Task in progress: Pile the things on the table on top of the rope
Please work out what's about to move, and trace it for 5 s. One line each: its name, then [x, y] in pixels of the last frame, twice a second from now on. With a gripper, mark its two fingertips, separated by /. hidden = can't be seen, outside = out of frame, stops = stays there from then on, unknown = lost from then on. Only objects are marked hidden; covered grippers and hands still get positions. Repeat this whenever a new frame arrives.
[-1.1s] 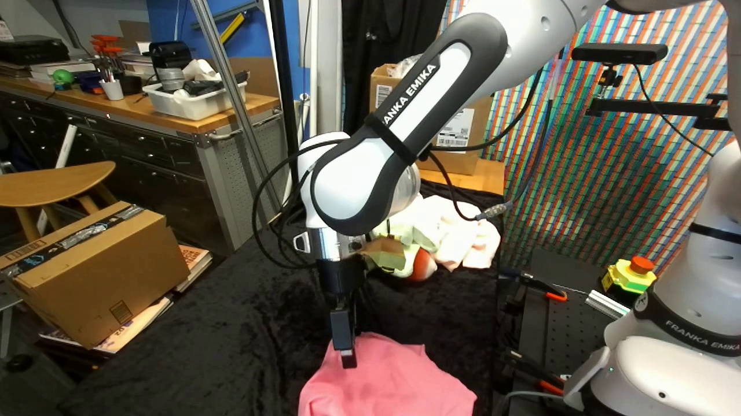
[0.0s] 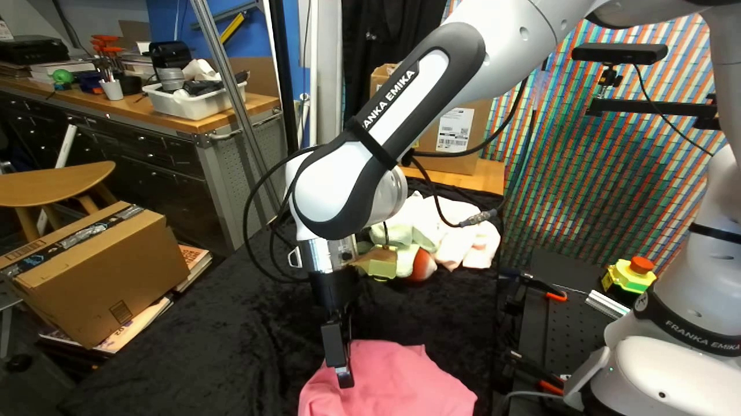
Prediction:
pink cloth: [386, 393] [385, 393] [384, 393] [380, 382] [370, 362] [370, 326] [370, 291] [380, 233] [399, 200] [403, 194] [405, 203]
gripper: [356, 353]/[349, 383] [354, 358]/[348, 381] [353, 364]/[351, 369] [356, 343]/[355, 345] [353, 306]/[353, 306] [356, 247]/[356, 246] [373, 198]/[373, 197] [400, 146]/[400, 146] [423, 117]/[423, 116] [429, 114]/[428, 113] [442, 132]/[441, 131]

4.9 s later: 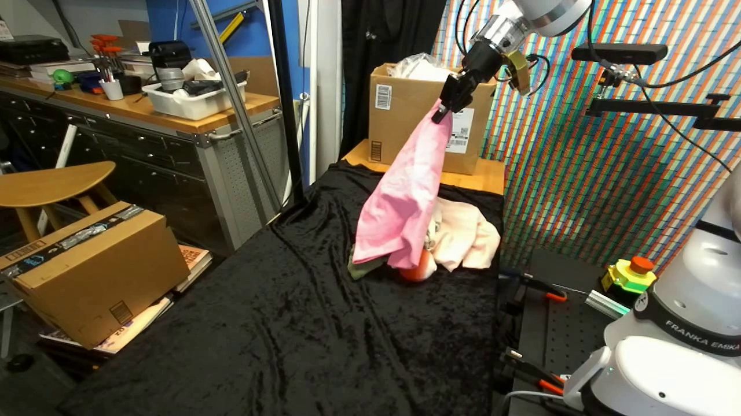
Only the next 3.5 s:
pink cloth: [404, 200] [408, 213] [411, 224] stops
gripper: [437, 124]/[436, 124] [460, 161]/[459, 162] [467, 207]/[466, 208] [465, 223]/[464, 224] [463, 207]/[458, 215] [467, 170]/[455, 190] [479, 140]/[476, 162] [505, 113]/[512, 135]

